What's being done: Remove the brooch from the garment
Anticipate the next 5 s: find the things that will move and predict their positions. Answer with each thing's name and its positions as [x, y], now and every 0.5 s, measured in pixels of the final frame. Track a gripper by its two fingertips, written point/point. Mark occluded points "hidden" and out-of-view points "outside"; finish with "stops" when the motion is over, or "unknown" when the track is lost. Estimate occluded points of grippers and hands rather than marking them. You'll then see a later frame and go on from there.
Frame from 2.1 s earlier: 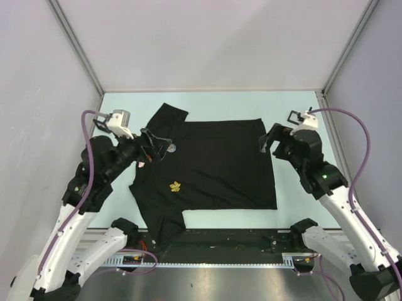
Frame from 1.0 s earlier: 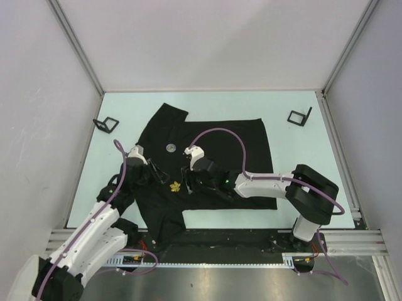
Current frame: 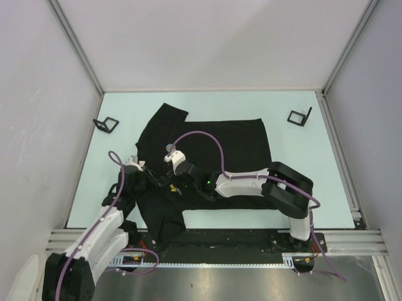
robot's left gripper: [165, 182]/[167, 180] [157, 186]/[160, 182] [156, 187]/[159, 184] [157, 188]/[161, 184] [163, 188]/[166, 185] [168, 185]/[172, 182] [170, 183]/[173, 180] [171, 183]/[174, 180] [174, 180]/[176, 178] stops

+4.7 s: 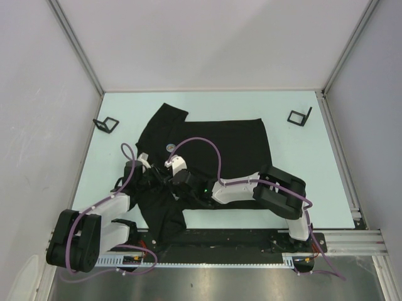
robot's left gripper: [175, 181]/[176, 180] [175, 180]/[176, 179] [171, 186]/[175, 182] [173, 184]/[177, 180] [176, 183]/[176, 183] [176, 184]/[176, 184] [175, 182]/[175, 182] [168, 180]/[171, 177] [169, 184]/[169, 184] [175, 185]/[175, 185] [177, 182]/[177, 182]
robot's right gripper: [172, 188]/[181, 182] [172, 188]/[181, 182] [178, 189]/[186, 183] [176, 186]/[183, 182] [174, 188]/[182, 183] [174, 189]/[181, 183] [174, 186]/[177, 184] [172, 183]/[174, 182] [174, 185]/[177, 183] [180, 185]/[183, 184] [184, 186]/[188, 185]

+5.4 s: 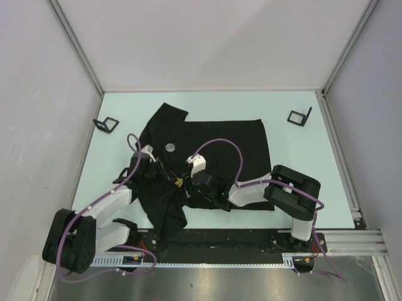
robot's left gripper: [173, 178]/[176, 176] [169, 185]/[169, 185] [169, 186]/[169, 186] [166, 189]/[167, 189] [166, 189]/[166, 189] [167, 191]/[168, 190] [172, 189]/[174, 188] [173, 184]/[176, 181] [177, 183]/[179, 181] [179, 180]/[179, 180] [170, 176]/[170, 176]
robot's right gripper: [182, 186]/[190, 182] [170, 182]/[179, 176] [175, 187]/[183, 180] [173, 186]/[181, 180] [175, 183]/[179, 180] [178, 181]/[181, 180] [180, 180]/[183, 179] [181, 180]/[185, 178] [190, 177]/[194, 176] stops

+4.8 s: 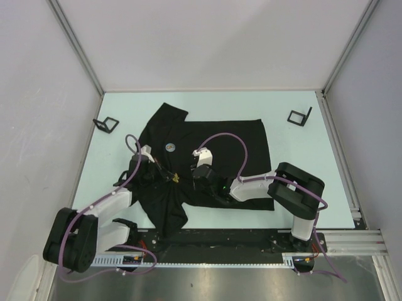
robot's left gripper: [173, 175]/[173, 175] [174, 176]/[174, 176] [179, 177]/[182, 177] [178, 178]/[187, 177] [166, 173]/[171, 171] [170, 180]/[173, 178] [170, 179]/[173, 177] stops
robot's right gripper: [192, 178]/[196, 177] [193, 177]/[196, 176] [192, 178]/[196, 177] [188, 176]/[192, 175] [176, 178]/[183, 176] [176, 179]/[179, 178] [178, 178]/[180, 178] stops

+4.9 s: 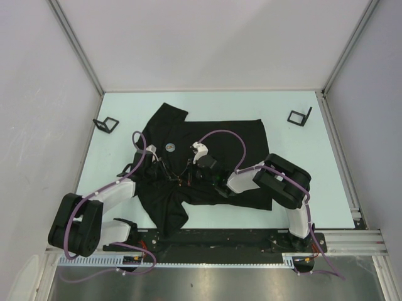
gold leaf brooch: [180, 182] [179, 182] [178, 182] [179, 183] [181, 185] [181, 181] [187, 175] [190, 175] [190, 172] stops
robot's left gripper: [174, 179]/[177, 177] [175, 179]/[176, 178] [175, 178]/[176, 177] [165, 176]/[173, 172] [162, 178]/[169, 171] [154, 182]/[163, 172] [163, 170]/[173, 164] [182, 173]/[185, 172] [185, 173]/[187, 172] stops
robot's right gripper: [180, 177]/[180, 177] [179, 177]/[179, 177] [179, 177]/[179, 177] [180, 179]/[180, 179] [181, 180]/[181, 180] [183, 176]/[183, 176] [190, 166]/[190, 166] [191, 169]/[191, 169] [192, 164]/[192, 164] stops

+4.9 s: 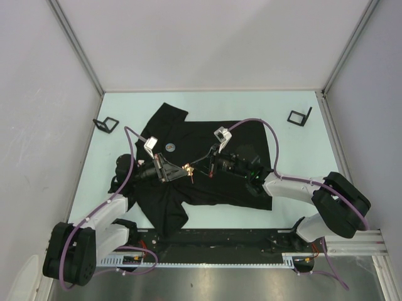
robot's right gripper: [191, 164]/[191, 164] [189, 170]/[196, 165] [181, 186]/[188, 180] [179, 181]/[184, 176] [180, 170]/[187, 163] [195, 181]/[200, 176] [193, 176]/[196, 173] stops

